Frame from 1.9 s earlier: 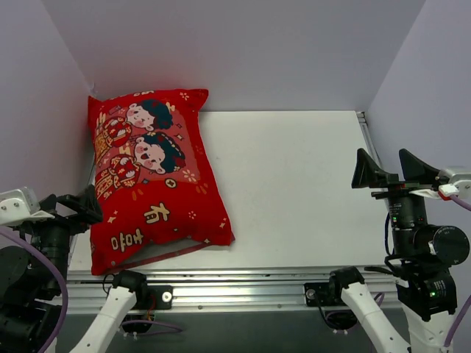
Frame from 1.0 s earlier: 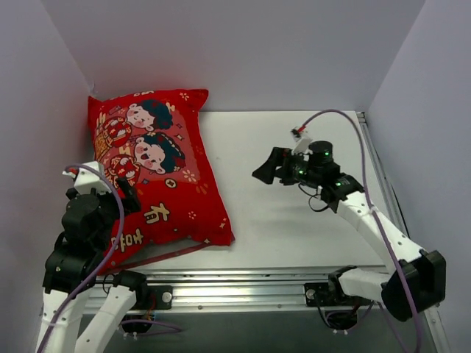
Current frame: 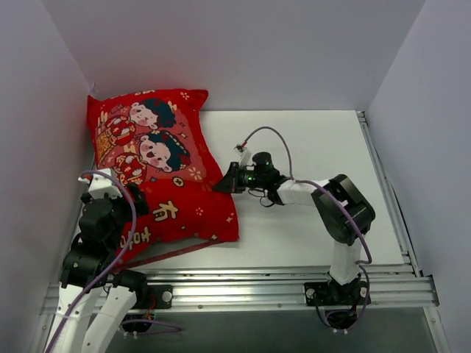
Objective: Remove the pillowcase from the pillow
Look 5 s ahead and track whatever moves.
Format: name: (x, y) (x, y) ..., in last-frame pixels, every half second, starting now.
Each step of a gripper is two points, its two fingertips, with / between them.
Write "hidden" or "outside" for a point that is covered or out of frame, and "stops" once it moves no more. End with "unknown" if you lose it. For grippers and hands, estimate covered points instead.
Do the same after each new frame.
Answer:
red printed pillowcase: (156, 174) (222, 172) (222, 172) (220, 171) (204, 166) (202, 165) (202, 165) (202, 165) (201, 164) (198, 165) (195, 166)
robot's left gripper: (115, 198)/(143, 192) (126, 196)/(154, 193) (170, 182)/(195, 185) (179, 169)/(202, 162) (180, 157)/(206, 156) (237, 168)/(260, 183) (240, 172)/(254, 181) (243, 172)/(244, 173) (236, 165)/(237, 166) (227, 169)/(228, 169) (222, 174)/(223, 175)
robot's right gripper: (214, 189)/(214, 189) (279, 140)/(285, 142) (298, 131)/(320, 139) (263, 166)/(283, 170) (245, 155)/(266, 158) (300, 142)/(322, 154) (292, 171)/(314, 181) (278, 182)/(294, 191) (264, 180)/(276, 189) (253, 178)/(263, 184) (254, 163)/(258, 164)

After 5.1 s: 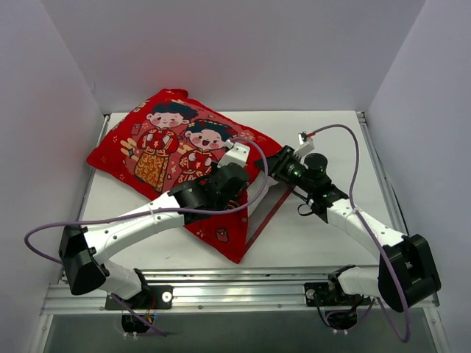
robot's left gripper: (221, 175)/(222, 176) (206, 175)/(232, 185) (223, 172)/(249, 184) (229, 170)/(255, 177) (225, 172)/(234, 173) (218, 173)/(221, 174) (222, 179)/(225, 180) (224, 179)/(226, 180) (224, 181)/(226, 182) (221, 181)/(224, 182) (220, 184)/(223, 185)
robot's right gripper: (255, 162)/(257, 163) (246, 152)/(246, 152) (241, 149)/(241, 149) (241, 149)/(241, 149) (244, 151)/(244, 151) (246, 152)/(248, 153) (248, 191)/(265, 195) (237, 205)/(252, 210) (228, 206)/(238, 210) (243, 196)/(244, 196) (260, 180)/(260, 180)

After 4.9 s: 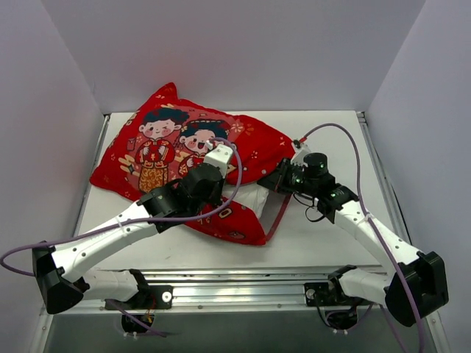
red printed pillowcase: (194, 165) (189, 164) (189, 165) (192, 167) (191, 167) (190, 164) (190, 161) (193, 157) (206, 159) (218, 163) (224, 165)
white pillow: (192, 167) (188, 166) (189, 167) (192, 169) (192, 168) (191, 167) (193, 166) (196, 164) (206, 169) (215, 174) (220, 175)
robot's left gripper: (219, 182)/(221, 183) (231, 192)/(233, 193) (210, 177)/(212, 178) (204, 171)/(218, 173) (218, 203)/(244, 202) (226, 215)/(227, 215) (204, 212)/(205, 212) (177, 192)/(178, 191) (180, 199)/(185, 197) (166, 196)/(183, 191) (166, 203)/(186, 197)
robot's right gripper: (259, 181)/(259, 181) (261, 171)/(261, 171) (265, 167)/(265, 167) (270, 176)/(270, 176) (263, 174)/(263, 174) (265, 170)/(265, 170) (272, 160)/(272, 160) (269, 167)/(269, 167) (262, 214)/(262, 214) (232, 235)/(235, 233) (238, 174)/(259, 166)

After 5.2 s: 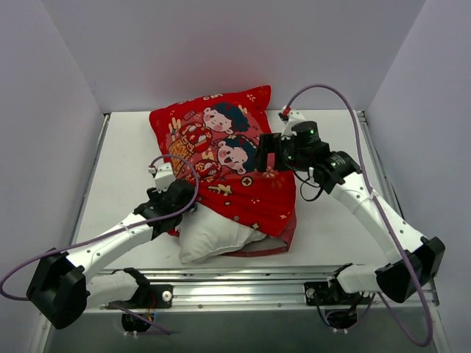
red printed pillowcase: (225, 165) (230, 162) (239, 165) (229, 166) (226, 165) (226, 165) (227, 164) (229, 164) (233, 162) stops
white pillow: (220, 175) (224, 168) (229, 169) (221, 170) (220, 168) (220, 168) (222, 167) (223, 166) (225, 165) stops
robot's left gripper: (166, 202)/(186, 196) (165, 184)/(188, 178) (156, 168)/(181, 160) (144, 182)/(165, 169) (151, 224)/(169, 209) (178, 233)/(193, 219) (195, 223)/(209, 211) (205, 214)/(205, 214) (214, 211)/(214, 211) stops
robot's right gripper: (252, 163)/(274, 160) (248, 177)/(265, 177) (234, 191)/(250, 191) (225, 187)/(242, 187) (219, 183)/(235, 184) (218, 183)/(234, 183) (217, 182)/(233, 182) (224, 184)/(240, 184) (249, 203)/(265, 206) (255, 209)/(268, 212) (262, 207)/(262, 207)

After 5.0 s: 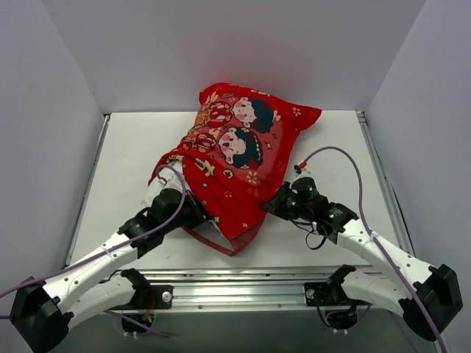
red printed pillowcase: (233, 160) (236, 152) (239, 151) (238, 167) (243, 162) (252, 160) (282, 155) (286, 159) (295, 153) (297, 148) (298, 146)
white pillow: (226, 164) (227, 167) (228, 175) (229, 189) (234, 184) (235, 183) (234, 181) (235, 182) (256, 169) (260, 163) (258, 161)
robot's left gripper: (216, 210)/(216, 210) (207, 213)/(207, 213) (206, 220)/(207, 220) (198, 247)/(198, 247) (201, 239)/(201, 239) (197, 234)/(198, 234) (189, 217)/(189, 217) (184, 218)/(184, 218) (202, 192)/(203, 192) (203, 179)/(203, 179) (202, 179)/(202, 179)
robot's right gripper: (262, 207)/(262, 207) (282, 182)/(282, 182) (305, 170)/(305, 170) (308, 161)/(310, 163) (215, 163)/(235, 149) (223, 165)/(223, 165) (278, 136)/(279, 136) (275, 141)/(276, 141) (284, 162)/(300, 164) (276, 189)/(294, 190) (275, 194)/(282, 195)

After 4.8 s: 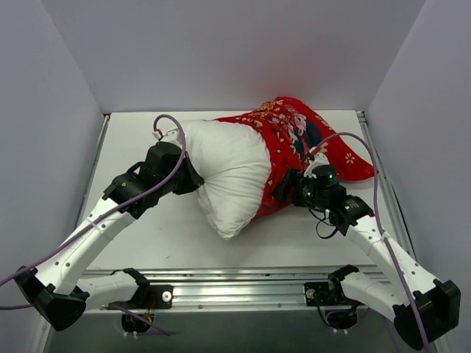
red printed pillowcase: (297, 148) (301, 144) (288, 141) (269, 143) (269, 143) (274, 143) (276, 141) (277, 142) (291, 169) (295, 173) (293, 176)
white pillow: (259, 163) (255, 159) (241, 165) (239, 188) (234, 192) (237, 196) (242, 200) (241, 201) (239, 208) (229, 208) (223, 200)
robot's left gripper: (202, 179)/(202, 179) (197, 177)/(197, 177) (181, 178)/(181, 178) (179, 223)/(201, 217) (166, 177)/(190, 171) (196, 193)/(217, 191) (213, 198)/(213, 198) (206, 195)/(206, 195) (195, 191)/(196, 191) (181, 190)/(181, 190) (176, 172)/(182, 172)
robot's right gripper: (273, 192)/(289, 195) (286, 191)/(286, 191) (305, 175)/(305, 175) (299, 166)/(312, 171) (262, 156)/(283, 154) (230, 142)/(251, 131) (208, 164)/(223, 146) (226, 148)/(226, 148) (274, 123)/(274, 123) (300, 127)/(300, 127) (290, 121)/(303, 124)

